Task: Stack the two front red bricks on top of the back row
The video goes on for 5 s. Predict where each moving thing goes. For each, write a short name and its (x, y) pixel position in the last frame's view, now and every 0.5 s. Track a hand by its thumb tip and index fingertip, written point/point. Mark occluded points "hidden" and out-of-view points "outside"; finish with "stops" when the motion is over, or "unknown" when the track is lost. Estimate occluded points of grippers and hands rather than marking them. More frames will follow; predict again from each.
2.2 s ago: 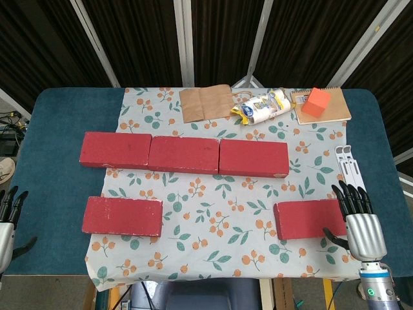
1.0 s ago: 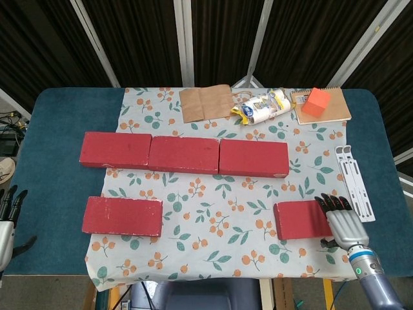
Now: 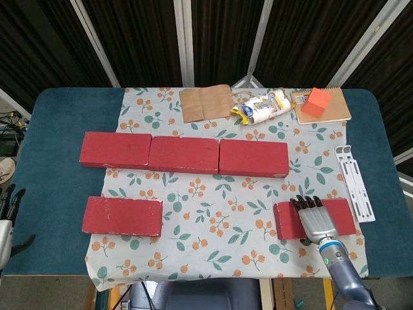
red brick: (314, 218) (314, 218) (312, 218) (305, 195) (288, 170) (256, 156) (234, 154) (230, 152) (226, 152) (223, 152) (222, 151)
left robot hand: (35, 235)/(25, 189) (34, 234)/(23, 189) (33, 234)/(23, 190) (33, 234)/(23, 190) (33, 234)/(23, 190) (30, 232)/(19, 188) (27, 230)/(15, 186) stops
right robot hand: (301, 240)/(290, 200) (297, 240)/(285, 198) (293, 238)/(281, 198) (285, 216)/(274, 174) (262, 190)/(255, 149) (223, 173)/(222, 135) (203, 169)/(203, 131) (201, 168)/(200, 129) (198, 167)/(197, 129) (195, 167)/(194, 130) (194, 167)/(193, 129)

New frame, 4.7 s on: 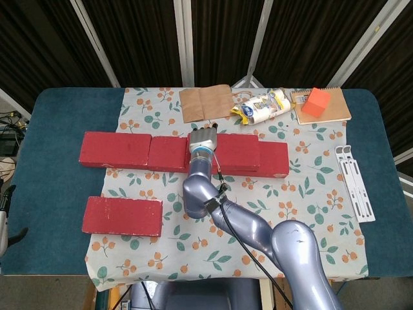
left robot hand: (28, 228)/(15, 185) (28, 228)/(16, 186) (28, 229)/(17, 187) (28, 229)/(17, 187) (28, 229)/(17, 187) (27, 229)/(16, 187) (27, 229)/(16, 187) (27, 229)/(15, 187) (24, 228)/(12, 186) (30, 229)/(19, 186) (42, 233)/(35, 188)
right robot hand: (195, 167)/(194, 129) (194, 167)/(193, 129) (195, 167)/(194, 129) (196, 167)/(195, 128) (196, 166)/(195, 127) (195, 166)/(195, 127) (195, 167)/(195, 127) (194, 167)/(194, 127) (189, 160)/(187, 121) (239, 154)/(242, 107) (295, 177)/(301, 126)

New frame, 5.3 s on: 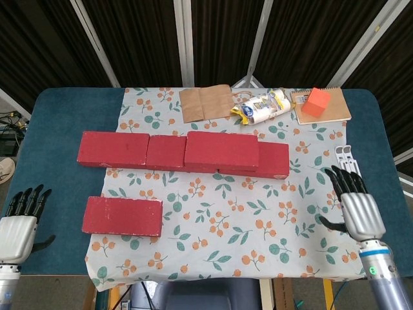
red brick: (123, 216) (123, 216) (123, 216) (123, 216) (123, 216) (123, 216) (123, 216) (123, 215) (125, 214) (132, 194) (139, 160)
left robot hand: (54, 236)/(51, 190) (82, 241)/(83, 194) (98, 238)/(107, 192) (106, 236)/(120, 193) (114, 240)/(131, 198) (111, 237)/(128, 197) (111, 235)/(128, 194) (111, 232)/(127, 192) (115, 232)/(131, 194) (121, 212)/(137, 173) (127, 177)/(143, 139)
right robot hand: (320, 218)/(325, 169) (334, 234)/(347, 188) (339, 239)/(353, 194) (341, 240)/(355, 195) (342, 240)/(357, 196) (343, 240)/(359, 195) (343, 240)/(359, 195) (342, 240)/(358, 196) (341, 242)/(357, 196) (342, 240)/(358, 196) (346, 237)/(363, 194)

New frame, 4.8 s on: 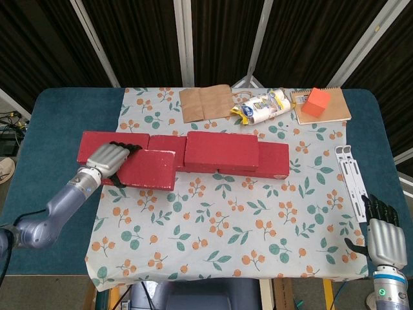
red brick: (137, 168) (142, 147) (142, 143) (145, 143) (149, 146) stops
left robot hand: (125, 186)/(141, 148) (130, 163)/(145, 126) (132, 158)/(145, 122) (135, 158)/(149, 123) (138, 161)/(153, 126) (140, 160)/(154, 126) stops
right robot hand: (345, 239)/(362, 196) (347, 233)/(365, 191) (348, 231)/(367, 190) (349, 231)/(368, 190) (351, 231)/(371, 189) stops

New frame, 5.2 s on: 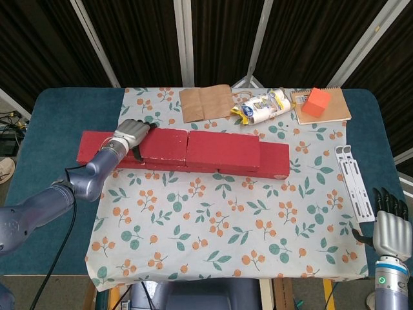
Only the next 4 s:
left robot hand: (143, 160)/(157, 125) (144, 160)/(158, 126) (144, 160)/(159, 126) (143, 160)/(159, 125) (144, 161)/(159, 127) (144, 162)/(160, 127) (142, 160)/(158, 123) (118, 166)/(132, 125) (87, 182)/(96, 135)
right robot hand: (352, 229)/(374, 189) (354, 229)/(375, 189) (354, 229)/(377, 189) (354, 229)/(378, 189) (355, 230)/(378, 189) (356, 230)/(379, 189) (355, 231)/(378, 190) (345, 232)/(361, 190) (330, 234)/(338, 190)

